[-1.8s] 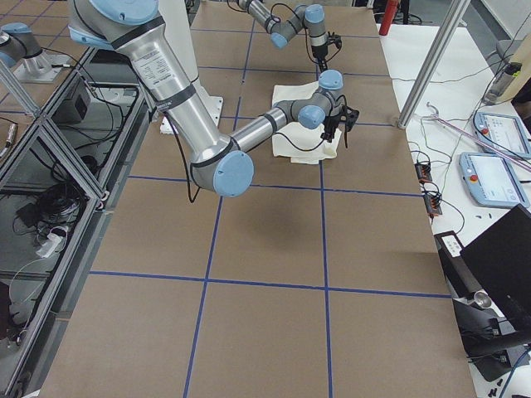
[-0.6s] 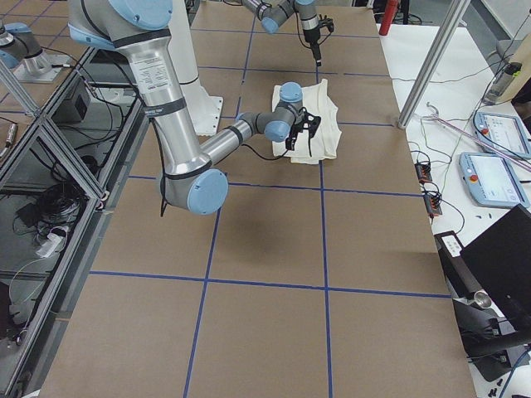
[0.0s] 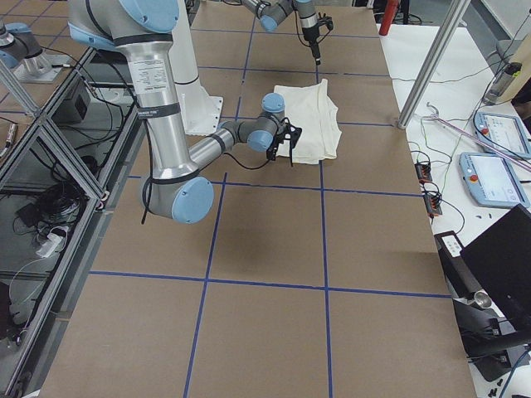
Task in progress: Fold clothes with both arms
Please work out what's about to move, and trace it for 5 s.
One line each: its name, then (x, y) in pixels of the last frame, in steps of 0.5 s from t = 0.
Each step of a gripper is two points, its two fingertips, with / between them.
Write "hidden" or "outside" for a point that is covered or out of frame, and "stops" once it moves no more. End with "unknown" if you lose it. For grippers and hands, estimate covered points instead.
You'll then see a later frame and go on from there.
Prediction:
cream shirt: (305, 123) (299, 127) (292, 130) (286, 134) (268, 139) (261, 142) (261, 142) (261, 142) (261, 142) (261, 141) (263, 138)
robot's left gripper: (315, 57)/(318, 65) (315, 57)/(318, 65) (315, 57)/(318, 65) (314, 58)/(317, 66) (308, 64)/(311, 72) (302, 69)/(306, 76) (274, 84)/(279, 91) (253, 95)/(258, 101) (252, 99)/(257, 105) (254, 101)/(256, 104) (259, 100)/(260, 100)
robot's right gripper: (282, 144)/(274, 159) (278, 149)/(274, 158) (275, 153)/(275, 154) (244, 152)/(244, 153) (212, 158)/(211, 159) (208, 149)/(205, 155) (236, 135)/(228, 152) (249, 129)/(240, 147) stops

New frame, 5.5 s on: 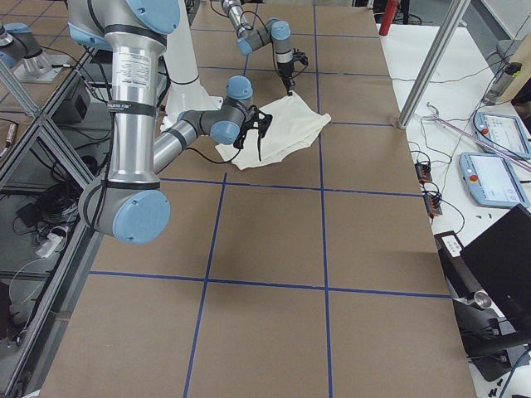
cream shirt: (274, 132) (283, 129) (292, 127) (298, 125) (301, 123) (303, 122) stops
robot's left gripper: (287, 96)/(287, 96) (315, 95)/(316, 95) (332, 106)/(332, 106) (335, 106)/(335, 107) (337, 105)/(338, 105) (340, 103)/(340, 103) (343, 96)/(346, 100) (335, 83)/(339, 92) (316, 66)/(317, 74) (305, 61)/(305, 69) (303, 62)/(303, 70)
robot's right gripper: (251, 129)/(242, 147) (253, 132)/(244, 150) (255, 132)/(246, 150) (256, 132)/(247, 150) (257, 132)/(248, 150) (258, 132)/(249, 149) (260, 130)/(251, 147) (265, 129)/(256, 145) (264, 120)/(257, 134) (257, 120)/(254, 132) (253, 124)/(252, 134)

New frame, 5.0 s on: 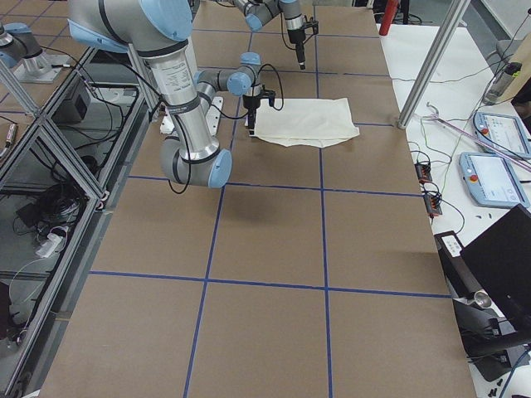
robot's left gripper: (303, 62)/(303, 70) (301, 65)/(301, 73) (301, 65)/(300, 73) (300, 66)/(299, 73) (299, 66)/(298, 74) (298, 67)/(297, 74) (292, 71)/(293, 77) (264, 88)/(269, 95) (253, 96)/(258, 103) stops
robot's right gripper: (253, 124)/(252, 134) (252, 127)/(252, 137) (253, 129)/(253, 139) (254, 132)/(255, 142) (257, 140)/(258, 150) (257, 145)/(258, 155) (264, 128)/(264, 140) (263, 114)/(263, 127) stops

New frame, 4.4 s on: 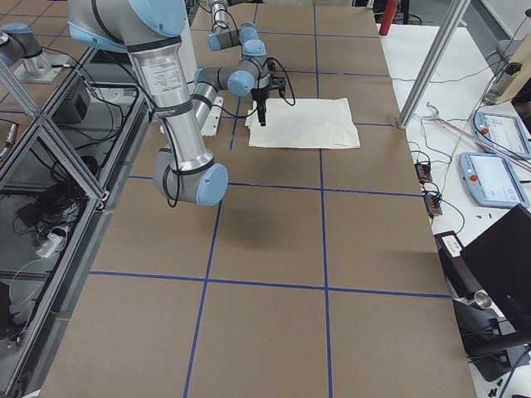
robot's right gripper: (264, 111)/(264, 126) (264, 112)/(264, 127) (264, 112)/(263, 127) (262, 112)/(259, 126) (260, 111)/(252, 125) (262, 119)/(251, 132) (259, 126)/(249, 137) (256, 127)/(246, 138) stops

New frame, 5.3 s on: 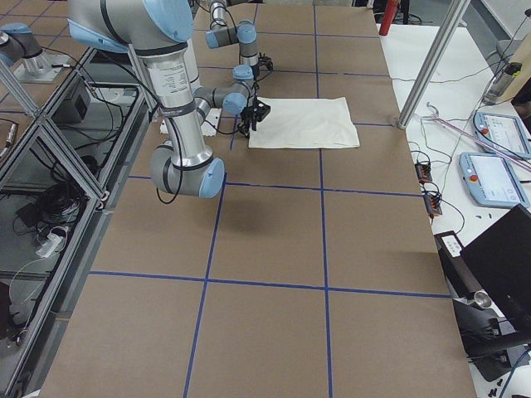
cream shirt: (303, 124) (302, 123) (302, 123) (295, 121) (283, 119) (287, 119) (294, 119) (301, 119) (305, 121) stops
robot's left gripper: (255, 99)/(255, 99) (255, 99)/(255, 99) (255, 99)/(255, 99) (247, 97)/(247, 97) (232, 90)/(232, 90) (237, 87)/(237, 87) (267, 78)/(267, 78) (290, 79)/(290, 79) (304, 84)/(304, 84) (312, 87)/(312, 87) (316, 86)/(318, 88)
robot's right gripper: (254, 131)/(248, 138) (251, 132)/(250, 134) (252, 129)/(252, 129) (247, 121)/(247, 121) (235, 117)/(235, 117) (248, 113)/(247, 113) (278, 110)/(278, 110) (305, 111)/(305, 111) (317, 115)/(317, 115) (320, 118)/(320, 118) (325, 113)/(321, 121)

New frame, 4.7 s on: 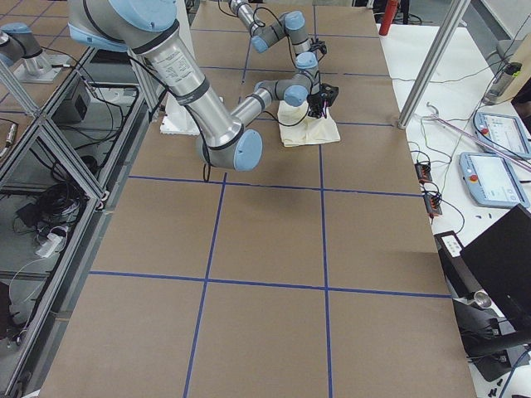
robot's left gripper: (314, 87)/(314, 88) (320, 84)/(322, 88) (325, 74)/(329, 82) (326, 72)/(330, 80) (326, 72)/(330, 80) (326, 72)/(330, 80) (326, 71)/(330, 79) (319, 76)/(321, 82) (300, 89)/(302, 94) (294, 94)/(295, 98) (287, 99)/(287, 103)
robot's right gripper: (321, 118)/(320, 119) (329, 110)/(322, 122) (327, 106)/(319, 120) (320, 105)/(311, 118) (323, 106)/(314, 119) (332, 116)/(324, 129) (343, 126)/(338, 139) (355, 119)/(351, 133) (363, 112)/(360, 127) stops

